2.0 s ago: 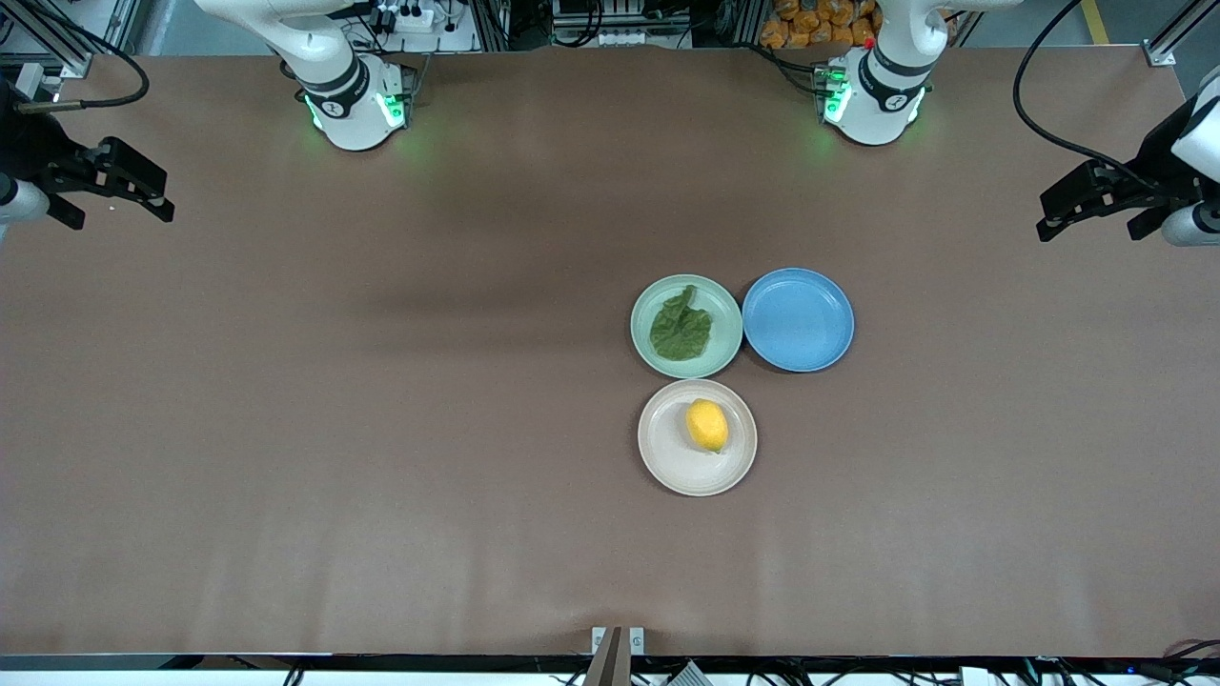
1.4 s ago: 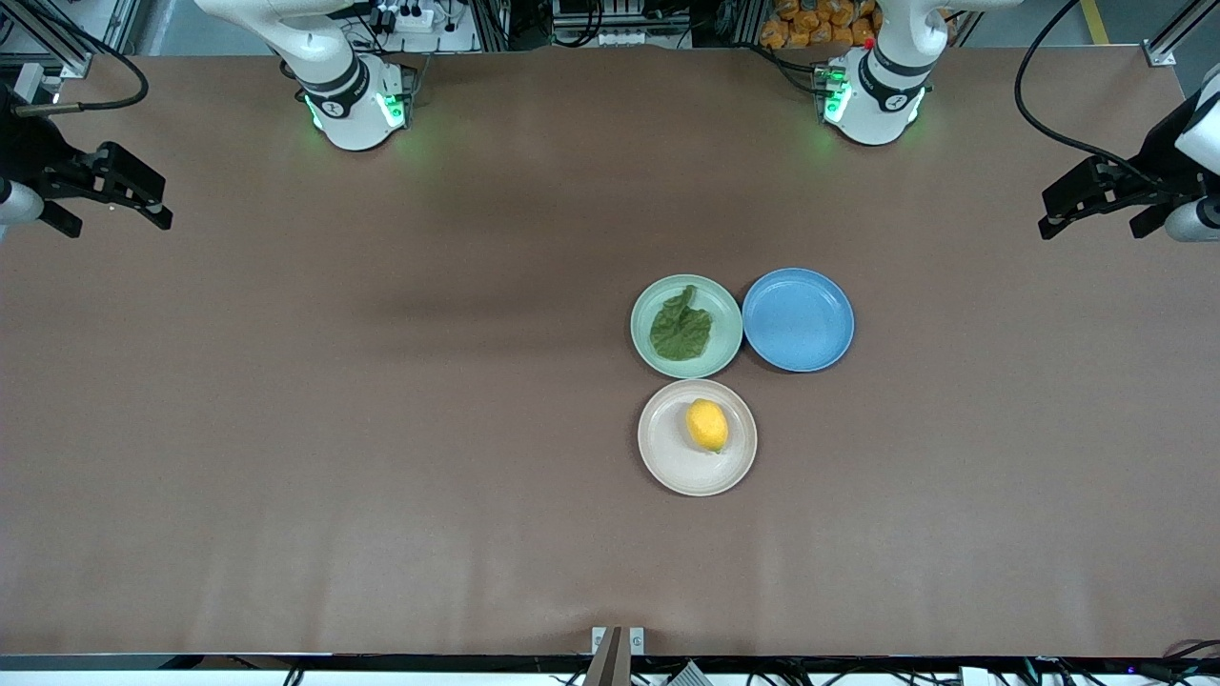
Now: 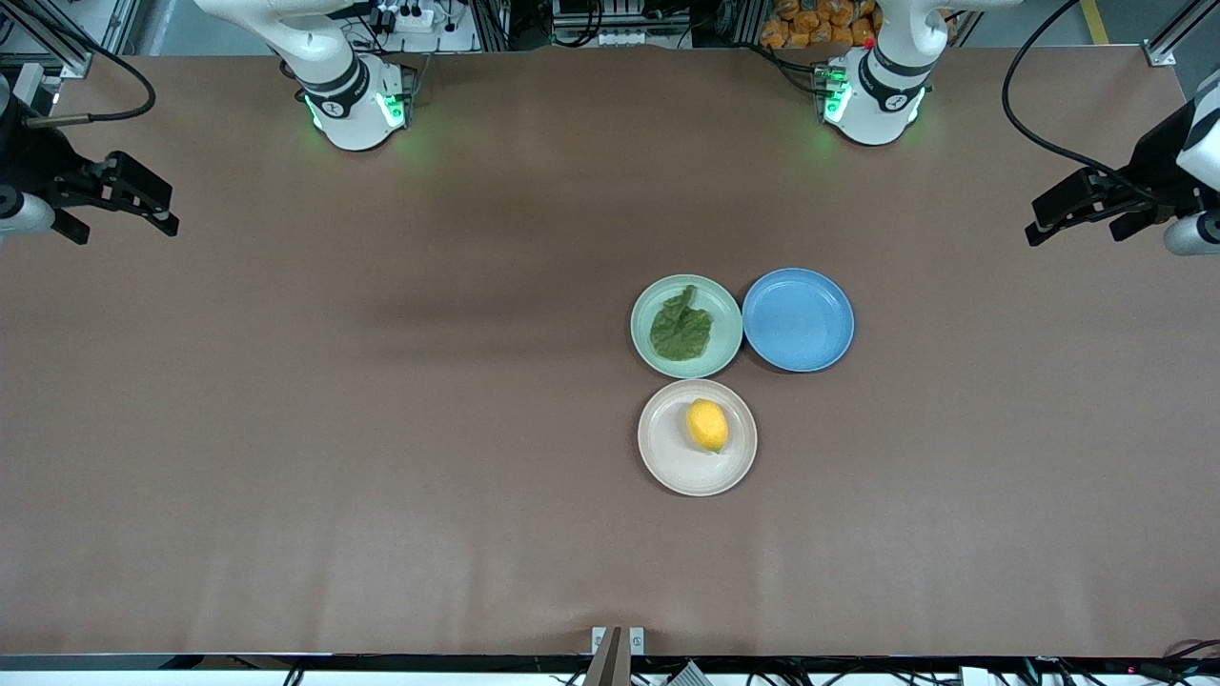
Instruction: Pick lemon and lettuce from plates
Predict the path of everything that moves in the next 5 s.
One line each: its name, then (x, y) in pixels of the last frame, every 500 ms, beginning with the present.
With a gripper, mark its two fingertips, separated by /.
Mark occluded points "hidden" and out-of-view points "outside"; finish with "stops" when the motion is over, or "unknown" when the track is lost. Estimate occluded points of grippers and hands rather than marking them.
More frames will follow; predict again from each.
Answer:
yellow lemon: (707, 425) (707, 425) (707, 425) (707, 425) (707, 425) (708, 427) (709, 429) (713, 437) (772, 442) (852, 426) (892, 402)
green lettuce leaf: (681, 328) (681, 328) (681, 328) (681, 328) (681, 328) (681, 328) (681, 328) (681, 328) (681, 328) (679, 335) (649, 352)
robot's left gripper: (1032, 239)/(1109, 234) (960, 291)/(1030, 286) (839, 382)/(898, 369) (775, 413)/(828, 395) (725, 436)/(774, 418) (694, 437)/(741, 422) (686, 431)/(725, 420) (689, 439)/(721, 430) (751, 450)/(785, 437) (847, 437)/(882, 421) (873, 404)/(908, 390)
robot's right gripper: (91, 237)/(173, 230) (100, 237)/(183, 229) (104, 235)/(185, 230) (194, 233)/(270, 233) (457, 254)/(522, 261) (586, 285)/(636, 302) (632, 282)/(673, 298) (654, 296)/(687, 312) (667, 299)/(695, 312) (676, 310)/(681, 312) (657, 316)/(658, 317)

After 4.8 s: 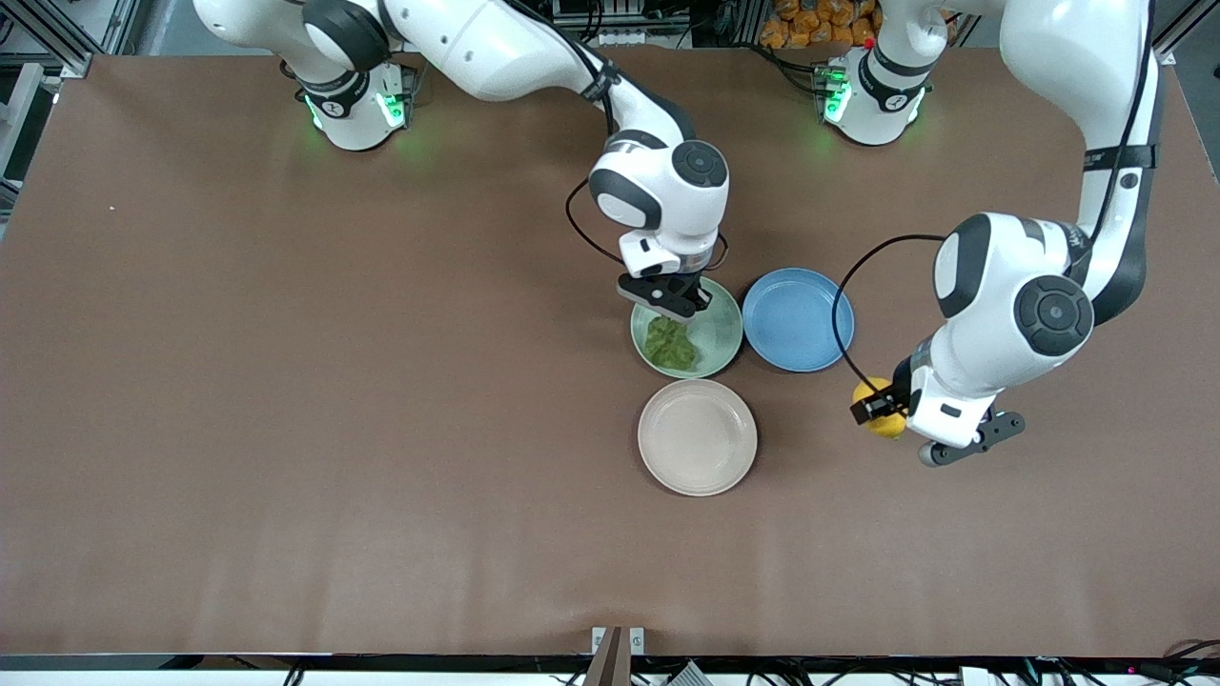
yellow lemon: (881, 408) (912, 391) (934, 396) (955, 401) stops
green lettuce leaf: (671, 341) (607, 372) (405, 411) (250, 445) (249, 459) stops
robot's left gripper: (861, 416)/(896, 401) (894, 398)/(929, 386) (930, 398)/(965, 389) (934, 405)/(968, 398) (938, 409)/(985, 401) (922, 417)/(974, 412) (882, 387)/(934, 381) (901, 354)/(955, 348) (909, 335)/(967, 330) (983, 307)/(1055, 306) (1025, 271)/(1106, 272)
robot's right gripper: (666, 315)/(667, 316) (599, 333)/(600, 334) (346, 397)/(348, 398) (227, 411)/(229, 412) (243, 427)/(244, 427) (201, 426)/(226, 441) (81, 389)/(136, 406) outside/(65, 349) outside/(35, 287) outside/(53, 265) (11, 256)/(95, 258)

